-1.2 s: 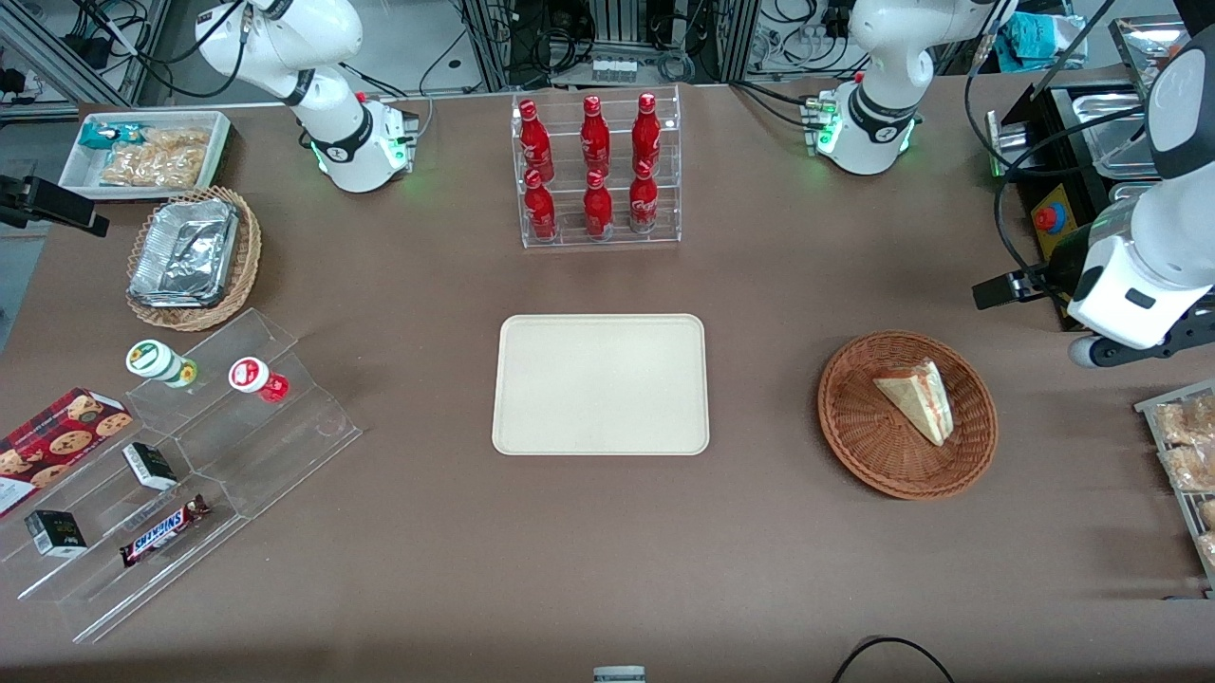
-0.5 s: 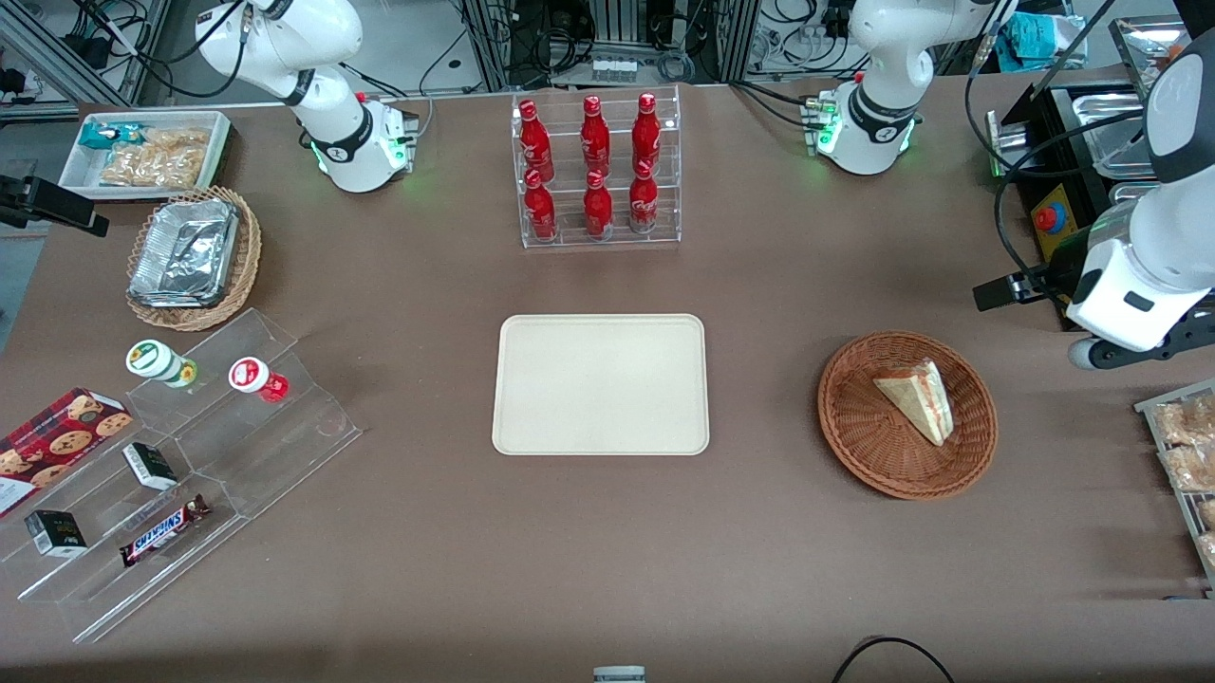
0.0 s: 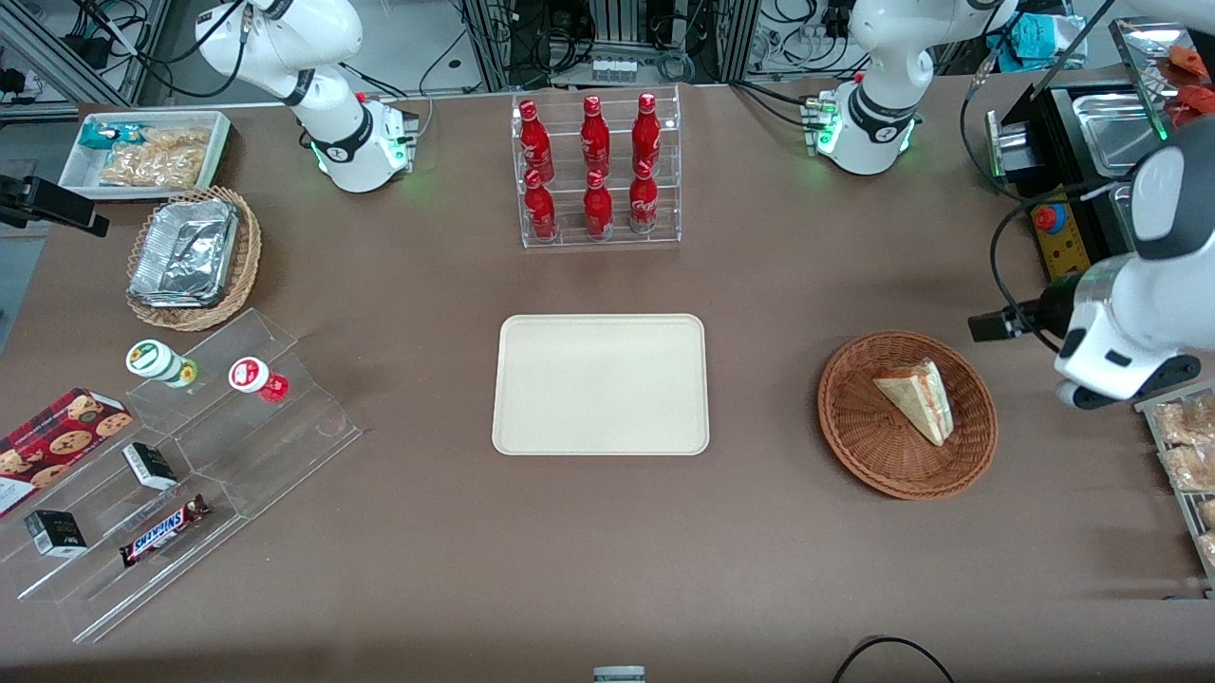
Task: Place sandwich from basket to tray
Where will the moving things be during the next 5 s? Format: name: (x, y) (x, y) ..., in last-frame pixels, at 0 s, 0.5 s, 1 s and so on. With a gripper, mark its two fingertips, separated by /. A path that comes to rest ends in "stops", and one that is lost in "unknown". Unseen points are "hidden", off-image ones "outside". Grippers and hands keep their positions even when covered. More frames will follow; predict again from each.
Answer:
triangular sandwich: (917, 398) (917, 398) (917, 398) (914, 401) (908, 405) (882, 406) (739, 396) (621, 384) (592, 364) stops
gripper: (976, 323)/(1042, 302) (949, 378)/(998, 343) (912, 396)/(952, 363) (899, 389)/(935, 358) (907, 382)/(923, 368) (879, 385)/(887, 379) (708, 358)/(718, 356) (619, 351)/(628, 350) (593, 343)/(613, 341) (575, 354)/(627, 347) (617, 380)/(676, 365)

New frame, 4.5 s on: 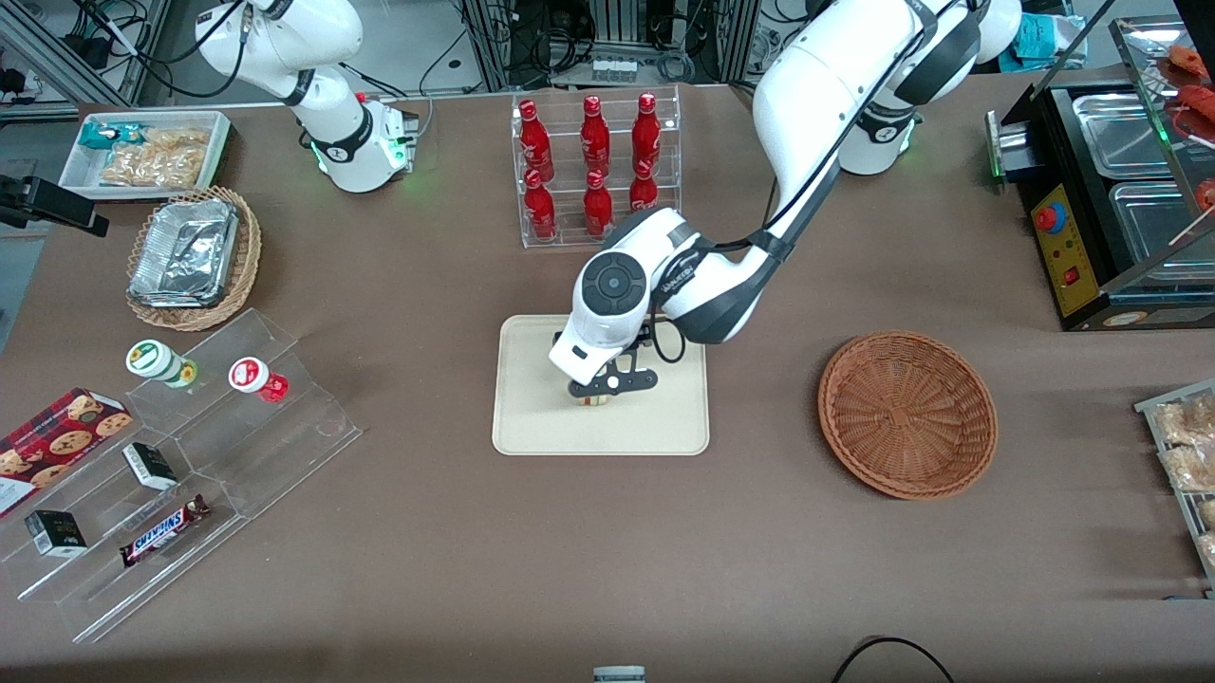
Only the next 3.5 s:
gripper: (575, 354)/(627, 347) (617, 380)/(676, 365) (794, 367)/(858, 340) (1029, 323)/(1100, 310) (1098, 292)/(1179, 287) (1035, 255)/(1121, 245) (995, 228)/(1081, 218) (984, 218)/(1067, 208)

